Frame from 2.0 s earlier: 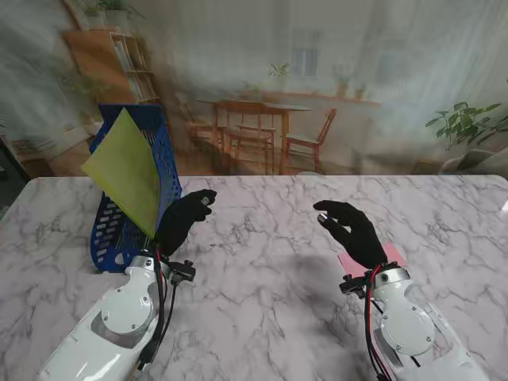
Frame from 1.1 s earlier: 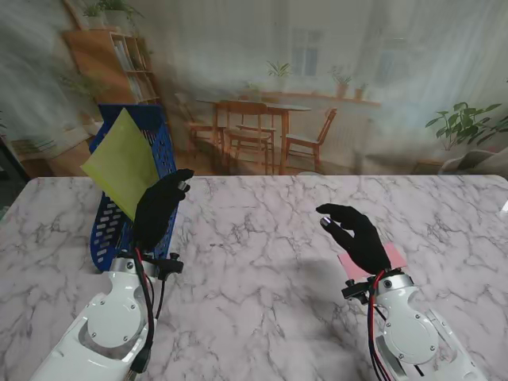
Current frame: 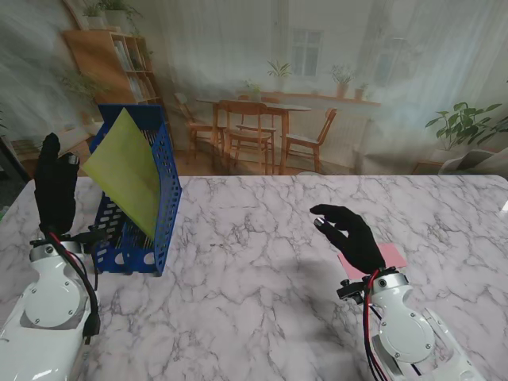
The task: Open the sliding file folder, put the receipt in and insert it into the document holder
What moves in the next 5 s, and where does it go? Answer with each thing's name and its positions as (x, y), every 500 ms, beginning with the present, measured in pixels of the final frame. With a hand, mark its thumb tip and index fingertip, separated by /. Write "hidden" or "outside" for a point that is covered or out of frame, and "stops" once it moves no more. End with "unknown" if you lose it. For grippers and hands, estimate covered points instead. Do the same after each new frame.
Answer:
yellow sliding file folder: (128, 171) (128, 171) (130, 171) (131, 171) (131, 171) (132, 174) (117, 140) (139, 123) (185, 117) (249, 169) (278, 209)
left robot hand: (74, 158)/(70, 155) (98, 171)/(89, 162) (120, 177)/(108, 170) (133, 180)/(119, 173) (128, 178)/(121, 173) (124, 171)/(119, 167) (100, 139)/(99, 139) (110, 119)/(114, 119) (143, 106)/(153, 103) (213, 147)/(221, 146) (245, 182)/(253, 179)
right robot hand: (316, 221)/(310, 210) (315, 221)/(310, 210) (315, 221)/(310, 210) (317, 221)/(310, 210) (316, 221)/(310, 211) (315, 221)/(309, 211) (317, 221)/(310, 211) (320, 222)/(316, 205) (324, 224)/(326, 196) (333, 230)/(342, 190) (339, 232)/(340, 196)

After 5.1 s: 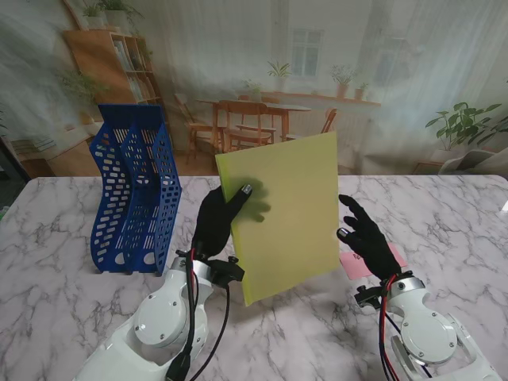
yellow sliding file folder: (282, 215) (291, 225) (302, 229) (305, 230) (308, 226) (310, 214) (306, 214) (314, 206) stops
left robot hand: (248, 187)/(256, 184) (256, 192)/(264, 189) (264, 186)/(272, 184) (269, 187)/(277, 185) (269, 187)/(275, 187) (258, 185)/(266, 187) (251, 185)/(259, 183) (249, 187)/(259, 184) (251, 188)/(259, 185) (254, 191)/(262, 188) (256, 193)/(263, 191)
right robot hand: (340, 232)/(340, 197) (330, 240)/(322, 223) (325, 238)/(325, 229) (323, 239)/(322, 231) (324, 237)/(321, 230) (325, 227)/(325, 222) (327, 223)/(325, 219) (334, 217)/(332, 214) (333, 216)/(331, 213) (334, 213)/(333, 210) (334, 209)/(333, 206)

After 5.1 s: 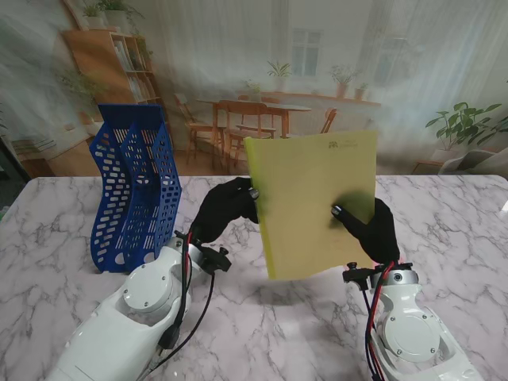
yellow sliding file folder: (314, 203) (314, 196) (316, 188) (315, 176) (317, 167) (321, 165) (321, 162) (321, 166) (321, 175) (317, 185) (316, 191)
left robot hand: (256, 193)/(264, 191) (264, 199)/(267, 197) (273, 212)/(275, 209) (282, 222)/(283, 219) (282, 222)/(280, 209) (276, 213)/(267, 185) (264, 194)/(259, 163) (271, 181)/(272, 172) (279, 174)/(281, 177) (280, 170)/(282, 176) (282, 170)/(283, 177)
right robot hand: (333, 209)/(333, 206) (335, 196)/(335, 194) (338, 187)/(338, 185) (341, 176)/(343, 174) (345, 170)/(346, 169) (349, 172)/(348, 171) (347, 172)/(347, 171) (345, 174)/(345, 172) (350, 195)/(347, 181) (356, 229)/(350, 193) (354, 247)/(346, 199)

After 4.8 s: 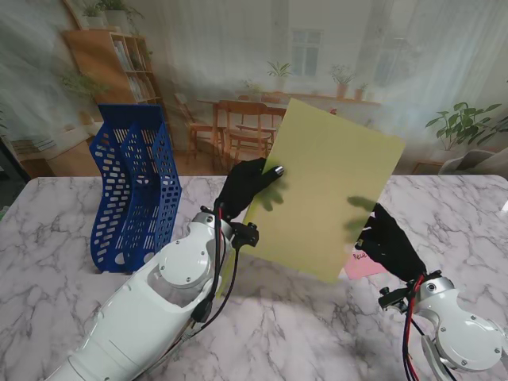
yellow sliding file folder: (316, 190) (316, 194) (317, 207) (321, 217) (316, 209) (314, 202) (315, 203) (317, 208) (321, 218) (319, 226) (312, 236)
left robot hand: (282, 170)/(283, 176) (283, 170)/(284, 177) (286, 175)/(287, 182) (289, 186)/(291, 192) (283, 179)/(286, 185) (280, 175)/(282, 181) (281, 175)/(283, 182) (285, 179)/(287, 185) (287, 189)/(289, 195) (284, 199)/(286, 204) (271, 210)/(273, 208)
right robot hand: (358, 244)/(348, 199) (346, 252)/(341, 199) (337, 253)/(341, 201) (343, 233)/(342, 200) (340, 246)/(337, 207) (345, 258)/(335, 214) (343, 262)/(335, 214) (340, 262)/(337, 213) (341, 237)/(337, 217) (340, 226)/(336, 221) (332, 228)/(330, 227)

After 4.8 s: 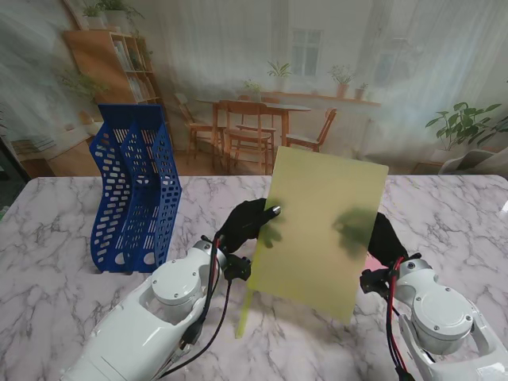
yellow sliding file folder: (316, 233) (305, 242) (297, 256) (292, 266) (289, 269) (288, 270) (288, 271) (289, 272) (289, 274) (291, 277) (291, 279)
left robot hand: (279, 209)/(279, 211) (259, 211)/(263, 204) (261, 201)/(274, 186) (286, 205)/(311, 183) (309, 227)/(341, 210) (315, 242)/(335, 228) (305, 245)/(320, 233) (289, 247)/(302, 234) (292, 251)/(298, 237) (292, 254)/(301, 241) (289, 243)/(299, 240)
right robot hand: (336, 226)/(333, 224) (327, 232)/(323, 232) (320, 237)/(316, 239) (314, 242)/(310, 245) (311, 246)/(309, 249) (310, 248)/(309, 252) (308, 249)/(309, 254) (306, 251)/(310, 255) (304, 251)/(310, 257) stops

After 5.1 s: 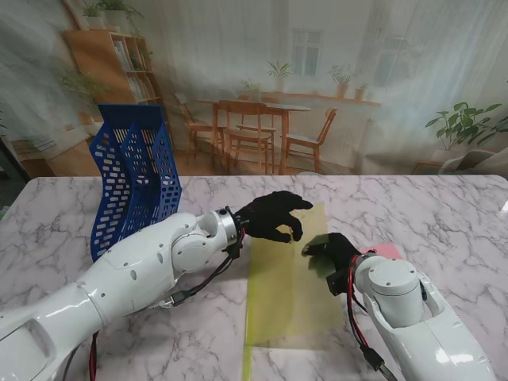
yellow sliding file folder: (291, 279) (291, 283) (291, 286) (292, 289) (293, 289) stops
left robot hand: (289, 240)/(298, 240) (275, 238)/(283, 238) (283, 240)/(290, 240) (290, 242)/(297, 242) (292, 241)/(300, 241) stops
right robot hand: (303, 251)/(309, 260) (305, 250)/(299, 244) (330, 246)/(328, 237) (354, 241)/(357, 230) (368, 250)/(376, 232) (376, 264)/(390, 240) (376, 267)/(393, 249) stops

